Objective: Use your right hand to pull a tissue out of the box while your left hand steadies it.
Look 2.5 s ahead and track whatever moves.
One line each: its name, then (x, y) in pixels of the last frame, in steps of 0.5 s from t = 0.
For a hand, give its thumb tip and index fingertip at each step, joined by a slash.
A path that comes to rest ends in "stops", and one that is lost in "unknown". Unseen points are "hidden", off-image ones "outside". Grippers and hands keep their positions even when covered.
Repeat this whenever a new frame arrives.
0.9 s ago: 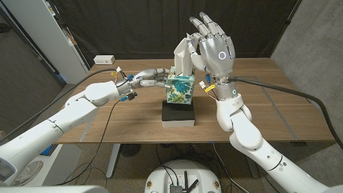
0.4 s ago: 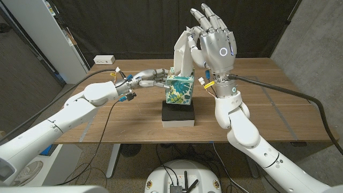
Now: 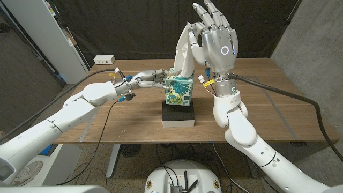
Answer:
white tissue: (184, 52) (182, 49) (184, 49) (196, 54) (194, 56) (188, 60)
right robot hand: (191, 31)/(191, 26) (193, 27)/(195, 22) (198, 27)/(199, 23) (215, 35)/(215, 32) (213, 38)/(213, 34) (205, 43)/(206, 40)

